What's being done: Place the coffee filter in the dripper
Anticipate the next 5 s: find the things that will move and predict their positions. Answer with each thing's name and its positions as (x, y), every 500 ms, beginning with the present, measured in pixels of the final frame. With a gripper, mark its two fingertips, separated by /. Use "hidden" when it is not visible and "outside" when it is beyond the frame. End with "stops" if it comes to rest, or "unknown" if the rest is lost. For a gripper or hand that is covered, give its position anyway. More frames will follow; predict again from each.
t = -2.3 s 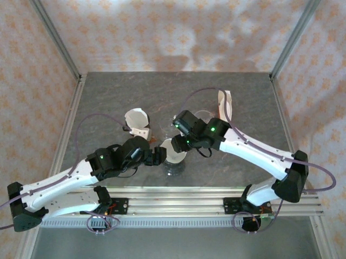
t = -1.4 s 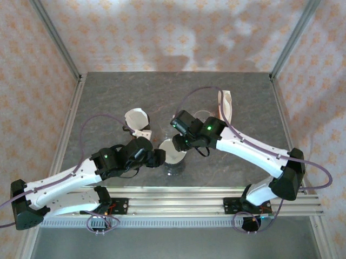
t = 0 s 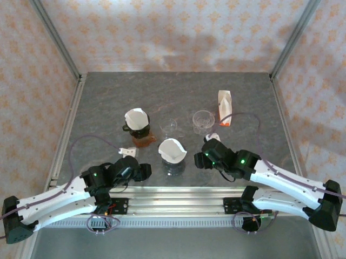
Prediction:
clear glass server: (170, 130) (170, 130) (170, 130) (170, 130) (177, 133) (188, 138) (198, 142) (209, 146) (219, 149) stops
robot's left gripper: (139, 168)/(150, 168) (144, 172)/(154, 171) (144, 173)/(154, 171) (144, 173)/(154, 172) (144, 174)/(154, 172) (144, 173)/(155, 172) (145, 173)/(155, 172) (146, 173)/(156, 172) (146, 173)/(156, 172) (146, 173)/(157, 172) (158, 175)/(160, 174)
robot's right gripper: (198, 157)/(211, 154) (192, 148)/(202, 147) (182, 136)/(190, 134) (178, 134)/(185, 131) (180, 134)/(182, 133) (185, 136)/(187, 136) (199, 145)/(201, 145) (218, 155)/(220, 154) (218, 154)/(226, 155) (217, 152)/(226, 153) (194, 170)/(197, 170)

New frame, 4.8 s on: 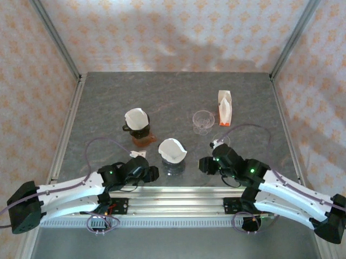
blue-grey dripper with white filter: (173, 152) (173, 152) (175, 149) (176, 142) (178, 131) (180, 123) (180, 118) stops
blue-grey glass server: (174, 165) (174, 165) (175, 162) (176, 155) (179, 144) (180, 136) (181, 133) stops
robot's left gripper: (150, 173)/(158, 172) (162, 174)/(162, 174) (168, 171)/(168, 171) (172, 165)/(172, 165) (176, 154)/(176, 154) (179, 143)/(179, 143) (179, 142)/(179, 142) (183, 146)/(183, 146) (173, 155)/(176, 155) (128, 147)/(145, 146) (112, 149)/(128, 148)
robot's right gripper: (200, 162)/(205, 162) (187, 170)/(189, 170) (183, 168)/(185, 168) (184, 160)/(186, 160) (186, 149)/(187, 150) (184, 141)/(186, 142) (184, 140)/(186, 141) (186, 143)/(192, 146) (190, 144)/(199, 149) (206, 137)/(221, 141) (219, 138)/(234, 146)

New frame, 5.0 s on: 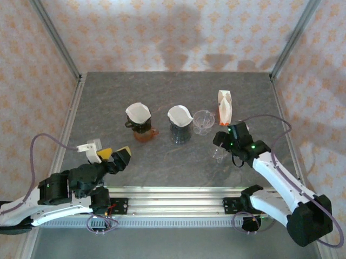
clear glass server: (221, 147) (217, 147) (204, 148) (190, 151) (183, 152) (178, 153) (178, 153) (178, 153) (181, 161) (181, 164) (180, 165)
robot's left gripper: (112, 149)/(128, 148) (111, 151)/(127, 150) (110, 152)/(126, 150) (110, 152)/(126, 150) (112, 153)/(129, 152) (115, 155)/(132, 154) (118, 156)/(135, 155) stops
robot's right gripper: (219, 139)/(234, 146) (213, 136)/(226, 141) (201, 144)/(214, 146) (181, 158)/(194, 157) (180, 155)/(194, 153) (187, 141)/(199, 142) (182, 142)/(191, 141) (184, 145)/(186, 145) (189, 151)/(189, 151) (185, 158)/(188, 157) (197, 136)/(208, 137)

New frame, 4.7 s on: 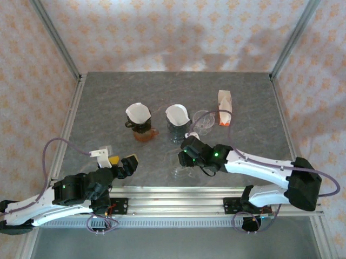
clear plastic dripper: (203, 122) (203, 122) (203, 122) (207, 125) (207, 138) (193, 152) (183, 157) (180, 157) stops
robot's right gripper: (182, 156)/(191, 154) (209, 126)/(219, 129) (209, 120)/(218, 125) (214, 125)/(215, 125) (223, 134)/(224, 134) (198, 152)/(198, 152) (188, 154)/(189, 154) (188, 152)/(188, 152) (185, 152)/(188, 152) (185, 149)/(195, 149) (212, 124)/(223, 126)

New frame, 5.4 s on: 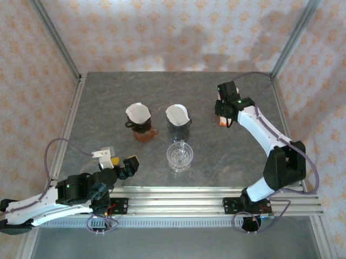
folded white paper filter: (225, 109) (225, 109) (225, 109) (225, 109) (225, 109) (225, 110) (222, 121) (199, 141) (186, 150) stops
robot's left gripper: (119, 158)/(136, 156) (124, 154)/(144, 155) (125, 154)/(145, 154) (126, 154)/(146, 154) (126, 155)/(146, 155) (126, 155)/(146, 156) (126, 155)/(145, 155) (126, 155)/(146, 155) (127, 152)/(147, 152) (140, 148)/(158, 150) (154, 149)/(171, 152)
robot's right gripper: (220, 109)/(227, 110) (224, 105)/(229, 105) (225, 101)/(230, 101) (226, 102)/(231, 102) (227, 104)/(228, 104) (231, 106)/(231, 106) (232, 116)/(232, 116) (207, 134)/(207, 134) (194, 145)/(194, 145) (192, 147)/(192, 147) (190, 144)/(191, 144)

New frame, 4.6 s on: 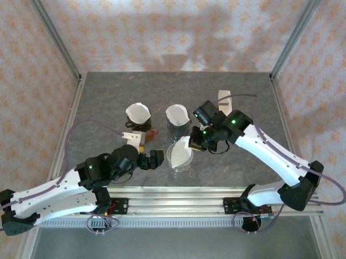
robot's left gripper: (144, 148)/(162, 151) (155, 148)/(172, 152) (161, 147)/(179, 150) (160, 142)/(175, 144) (168, 144)/(181, 146) (165, 145)/(177, 147) (156, 144)/(169, 146) (150, 147)/(165, 148) (152, 149)/(168, 151) (154, 147)/(170, 149) (157, 146)/(171, 147)
robot's right gripper: (192, 147)/(192, 147) (190, 143)/(190, 143) (187, 143)/(188, 143) (187, 142)/(188, 142) (187, 142)/(188, 142) (186, 139)/(194, 140) (179, 145)/(187, 143) (178, 144)/(186, 143) (185, 142)/(185, 142) (188, 144)/(188, 144) (187, 146)/(187, 146)

